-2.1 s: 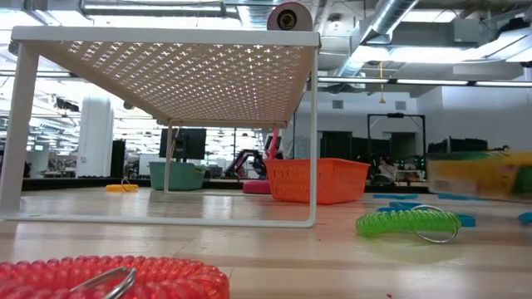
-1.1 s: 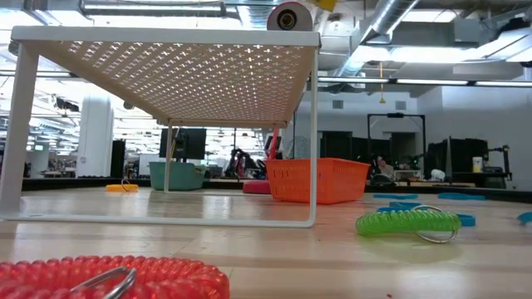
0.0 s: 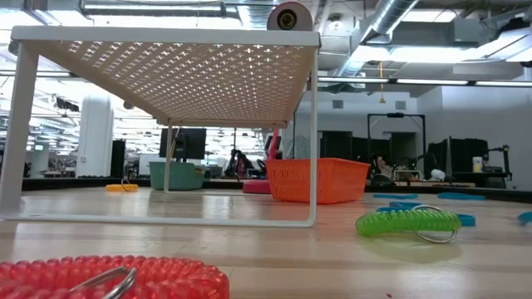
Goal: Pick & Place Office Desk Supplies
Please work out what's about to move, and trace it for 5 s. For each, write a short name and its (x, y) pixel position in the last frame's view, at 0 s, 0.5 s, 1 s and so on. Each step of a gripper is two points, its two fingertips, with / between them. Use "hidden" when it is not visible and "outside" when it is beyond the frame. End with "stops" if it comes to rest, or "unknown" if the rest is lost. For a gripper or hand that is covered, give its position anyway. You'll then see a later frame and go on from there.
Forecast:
yellow and green box: hidden hidden (221, 18) hidden hidden (176, 146) (176, 153) (181, 161) (184, 170) stops
robot's left gripper: outside outside outside (201, 67)/(202, 67) (180, 116)/(181, 116) (173, 138)/(174, 138) (175, 143)/(176, 144) (172, 149)/(180, 152) (171, 118)/(181, 120) (144, 107)/(147, 102) (120, 159)/(125, 160)

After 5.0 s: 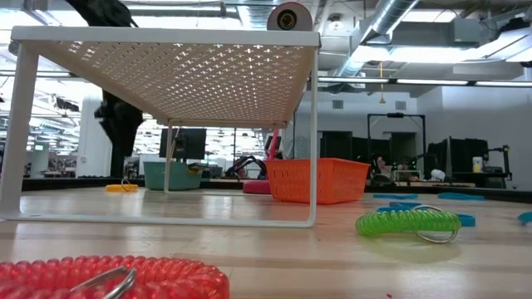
yellow coil keychain: (122, 188) (122, 188) (122, 188) (123, 187) (127, 172) (136, 133) (183, 56) hidden hidden hidden hidden
robot's left gripper: (120, 159)/(125, 160) (121, 168)/(127, 170) (124, 172)/(132, 173) (120, 188)/(127, 190) (119, 186)/(119, 186) (131, 133)/(131, 133) (178, 56)/(178, 56) outside outside outside outside

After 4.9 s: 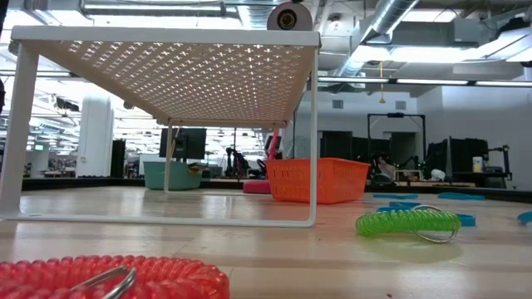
yellow coil keychain: hidden hidden hidden (347, 84) (334, 133) hidden hidden hidden hidden hidden hidden
robot's left gripper: outside outside outside outside outside outside outside outside (68, 35)/(53, 7) outside outside
robot's right gripper: outside outside outside (334, 89)/(334, 89) (334, 151)/(335, 151) (331, 167)/(332, 167) (325, 163)/(333, 164) (317, 115)/(323, 118) (329, 74)/(334, 80) (330, 57)/(333, 64) (329, 48)/(332, 55)

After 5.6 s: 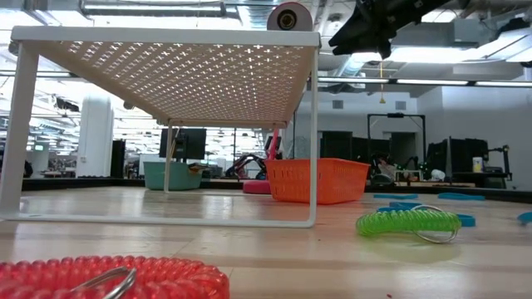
robot's right gripper: (330, 45)/(333, 53) (330, 45)/(333, 52) (330, 39)/(333, 47) (333, 19)/(333, 29) outside outside outside outside outside outside (297, 4)/(297, 4)

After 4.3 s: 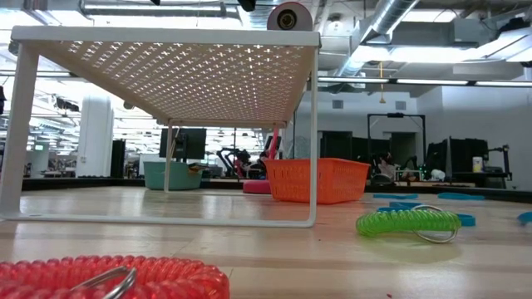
robot's right gripper: outside outside outside outside (330, 63)/(330, 63) (327, 135)/(327, 135) (338, 165)/(339, 165) (344, 147)/(353, 147) (381, 153)/(388, 154) (418, 135)/(423, 145) (444, 149)/(448, 166)

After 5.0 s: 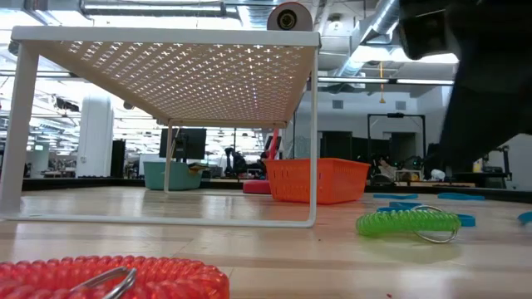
green coil keychain: (408, 223) (407, 228) (427, 210) (424, 148) (377, 67) (342, 112) hidden hidden hidden hidden hidden
robot's right gripper: (444, 149)/(448, 166) (419, 226)/(428, 231) (438, 247)/(439, 247) (451, 112)/(451, 112) (375, 70)/(375, 70) (341, 113)/(341, 113) (338, 167)/(338, 167) (328, 158)/(331, 159) (345, 133)/(351, 135) (431, 102)/(437, 106) outside

